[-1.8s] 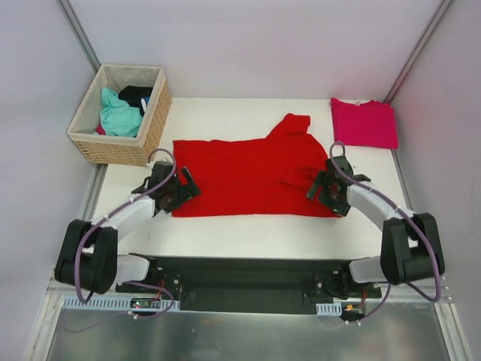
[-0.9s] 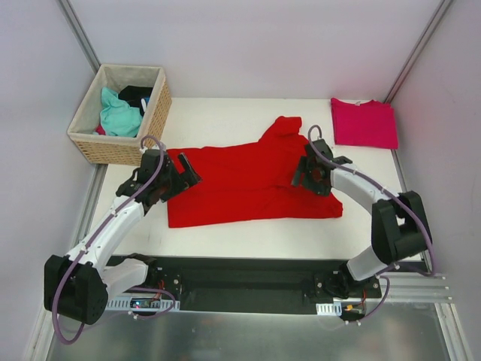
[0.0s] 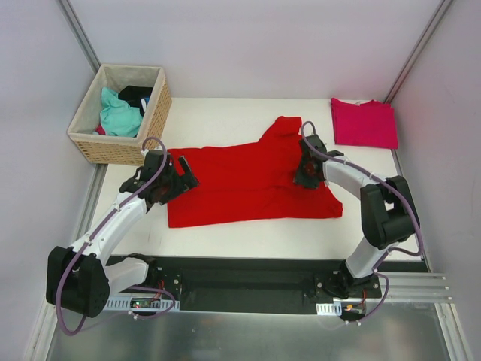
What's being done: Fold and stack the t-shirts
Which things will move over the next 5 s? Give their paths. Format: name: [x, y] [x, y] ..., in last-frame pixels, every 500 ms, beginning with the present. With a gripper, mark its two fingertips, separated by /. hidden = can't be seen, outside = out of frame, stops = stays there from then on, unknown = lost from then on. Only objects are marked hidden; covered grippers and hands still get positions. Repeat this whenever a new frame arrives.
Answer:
robot's right gripper: [297, 184]/[304, 186] [298, 184]/[305, 186] [299, 185]/[306, 188] [302, 187]/[302, 187] [295, 170]/[295, 170] [291, 169]/[291, 169] [300, 182]/[300, 182] [294, 177]/[299, 179] [293, 177]/[293, 177] [279, 156]/[279, 156] [266, 156]/[266, 156]

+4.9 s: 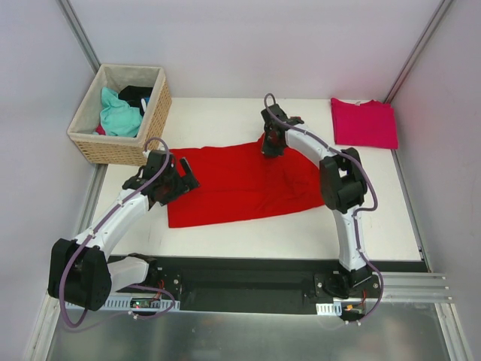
red t-shirt: [253, 179] [253, 179] [253, 179] [253, 179] [254, 181] [256, 188] [258, 194] [259, 199] stops
robot's left gripper: [177, 196]/[199, 185] [177, 197]/[199, 185] [177, 197]/[199, 185] [179, 202]/[200, 189] [183, 213]/[203, 200] [185, 210]/[204, 196] [180, 224]/[199, 209] [176, 214]/[197, 200] [165, 173]/[187, 159] [176, 179]/[196, 164] [180, 189]/[199, 175]
robot's right gripper: [267, 157]/[267, 157] [258, 143]/[258, 143] [250, 149]/[271, 152] [281, 167]/[306, 171] [298, 190]/[320, 197] [307, 200]/[330, 209] [311, 218]/[335, 229] [312, 191]/[337, 202] [301, 142]/[324, 152] [295, 154]/[316, 163] [296, 175]/[318, 183]

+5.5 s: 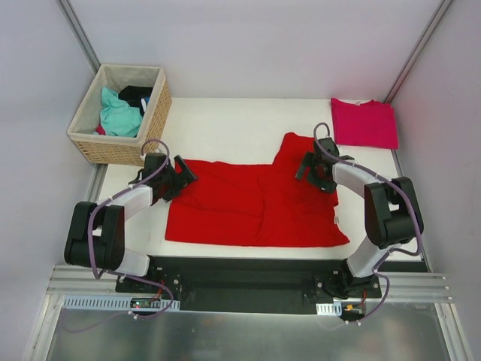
red t-shirt: [261, 200] [262, 209] [262, 216] stops
robot's left gripper: [179, 193]/[197, 179] [177, 210]/[195, 196] [173, 186]/[193, 172] [170, 191]/[189, 176] [170, 183]/[185, 171] [177, 178]/[180, 175] stops
robot's right gripper: [300, 180]/[321, 189] [304, 190]/[326, 200] [305, 171]/[327, 181] [304, 158]/[327, 168] [304, 160]/[327, 170] [302, 160]/[325, 170] [303, 165]/[325, 174] [306, 147]/[326, 159] [311, 140]/[328, 153] [310, 137]/[323, 150] [309, 144]/[316, 151]

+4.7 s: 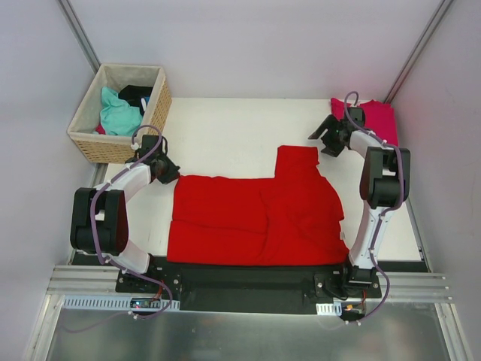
red t-shirt: [262, 216] [262, 216] [262, 215] [264, 213] [269, 206] [270, 203] [270, 203] [270, 203] [269, 207] [268, 213] [268, 216]
robot's left gripper: [179, 175]/[179, 175] [179, 175]/[180, 175] [179, 175]/[180, 175] [180, 168]/[181, 168] [183, 167]/[183, 166] [185, 169]/[185, 168] [198, 176]/[199, 176] [193, 163]/[193, 162] [183, 179]/[184, 178] [178, 189]/[178, 188] [176, 191]/[177, 190]
robot's right gripper: [310, 138]/[322, 150] [310, 146]/[315, 151] [312, 149]/[313, 149] [315, 144]/[315, 144] [319, 124]/[319, 124] [316, 141]/[316, 141] [318, 136]/[318, 136] [320, 141]/[320, 141] [329, 150]/[329, 150] [352, 177]/[352, 177] [363, 193]/[363, 193]

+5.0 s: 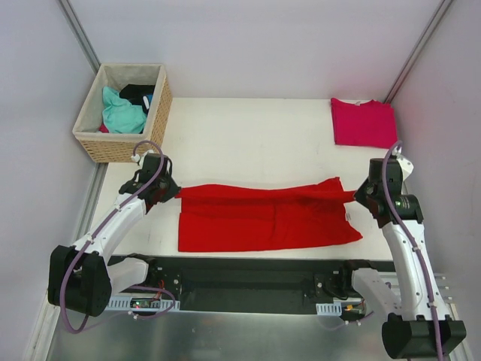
robot's left gripper: [176, 191]/[177, 190] [175, 196]/[175, 196] [176, 214]/[177, 214] [177, 218]/[178, 217] [171, 225]/[190, 214] [170, 216]/[192, 202] [178, 202]/[200, 189] [184, 192]/[205, 179] [186, 194]/[207, 182] stops
robot's right gripper: [364, 195]/[364, 195] [371, 210]/[371, 210] [367, 217]/[367, 217] [365, 219]/[365, 219] [356, 224]/[360, 227] [342, 198]/[365, 216] [308, 187]/[332, 198] [303, 171]/[325, 182] [312, 177]/[335, 188] [311, 200]/[332, 208] [315, 205]/[334, 212]

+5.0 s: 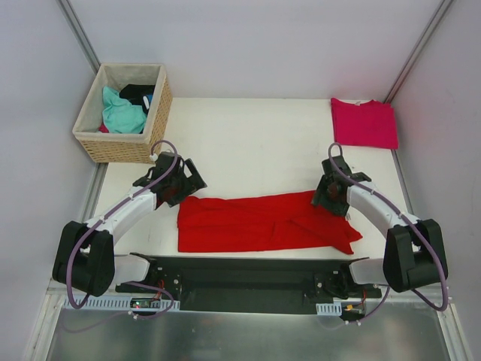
robot's right gripper: [317, 206]/[333, 213] [327, 213]/[327, 213] [316, 216]/[316, 216] [304, 225]/[304, 225] [294, 231]/[301, 232] [292, 225]/[318, 228] [313, 182]/[337, 190] [320, 172]/[342, 182] [328, 175]/[342, 182] [333, 180]/[337, 182] [336, 185]/[336, 185]

